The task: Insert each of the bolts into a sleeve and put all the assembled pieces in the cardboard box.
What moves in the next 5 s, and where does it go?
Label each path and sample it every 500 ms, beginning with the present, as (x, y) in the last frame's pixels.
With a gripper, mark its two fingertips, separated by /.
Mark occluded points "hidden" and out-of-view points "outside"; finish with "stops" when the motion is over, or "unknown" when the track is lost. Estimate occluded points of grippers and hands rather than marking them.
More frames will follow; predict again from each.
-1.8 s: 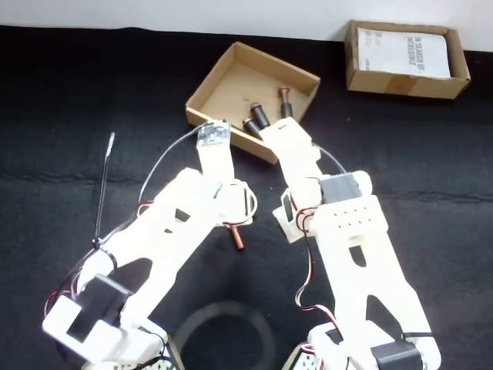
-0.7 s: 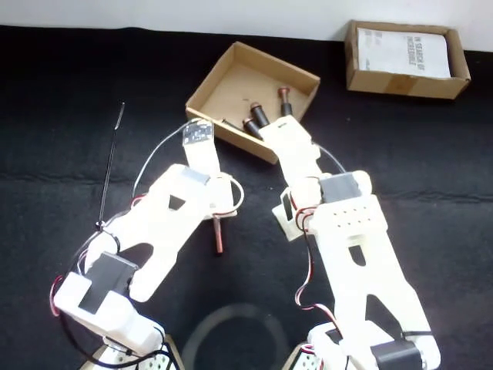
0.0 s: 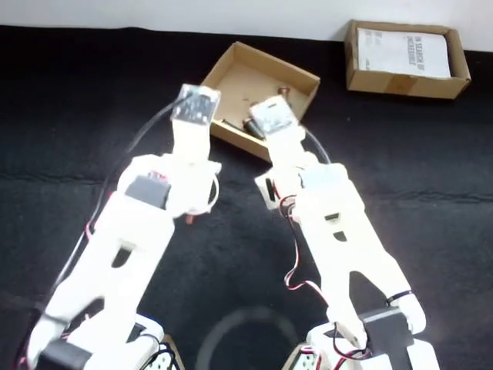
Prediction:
copper bolt: (193, 202) (192, 192) (190, 183) (215, 167) (247, 150) (279, 133) (279, 133) (279, 141) (278, 149) (280, 161) (282, 173)
black sleeve: hidden hidden (265, 227) (269, 217) (274, 203) (279, 190) (278, 185) (279, 186) (278, 186) (280, 185) (281, 183)
left gripper: (190, 189)/(200, 191) (188, 181)/(198, 185) (186, 174)/(196, 178) (211, 157)/(223, 164) (242, 138)/(258, 148) (273, 119)/(292, 132) (272, 120)/(292, 133) (271, 130)/(290, 142) (271, 137)/(290, 150) (266, 146)/(292, 164) (259, 155)/(296, 178)
right gripper: (276, 206)/(288, 201) (267, 216)/(281, 211) (259, 227)/(273, 220) (261, 217)/(276, 210) (266, 203)/(282, 196) (271, 188)/(288, 182) (269, 183)/(285, 176) (269, 184)/(286, 177) (269, 184)/(286, 178) (270, 181)/(288, 176) (271, 177)/(291, 172)

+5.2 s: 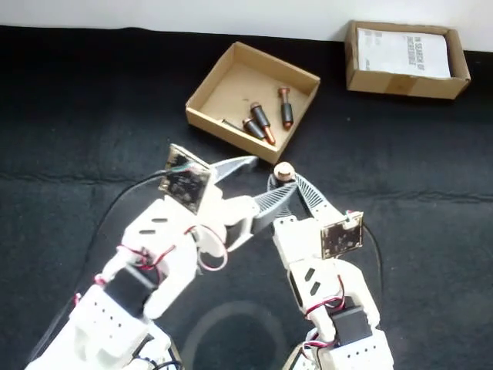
copper bolt: (283, 177) (293, 180) (305, 175) (313, 147) (307, 122) hidden hidden (277, 126) stops
black sleeve: (282, 183) (293, 186) (304, 180) (313, 150) (307, 122) hidden hidden hidden hidden hidden (276, 121)
left gripper: (257, 159)/(297, 184) (196, 153)/(214, 163) (158, 155)/(163, 156) (160, 176)/(165, 177) (160, 207)/(165, 207) (157, 220)/(162, 221) (153, 219)/(158, 220) stops
right gripper: (271, 176)/(292, 171) (281, 179)/(303, 176) (292, 173)/(314, 172) (299, 144)/(322, 145) (294, 120)/(316, 120) (286, 113)/(305, 112) (280, 115)/(295, 114) (271, 121)/(284, 119) (268, 122)/(285, 118) (273, 116)/(294, 110) (289, 102)/(310, 95)

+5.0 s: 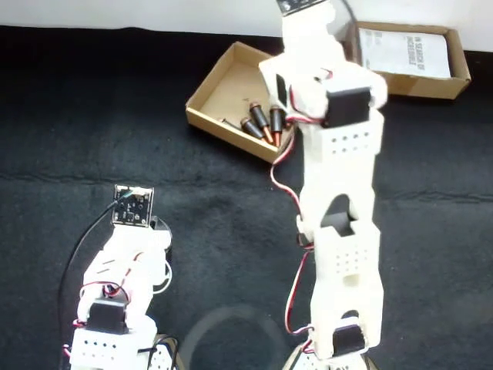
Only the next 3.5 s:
left gripper: (151, 217)/(156, 217) (150, 221)/(156, 222) (149, 227)/(155, 227) (118, 247)/(123, 247) (122, 270)/(127, 268) stops
right gripper: (289, 102)/(310, 95) (300, 156)/(316, 150) (307, 226)/(319, 221) (318, 231)/(325, 230) (331, 273)/(337, 272) stops

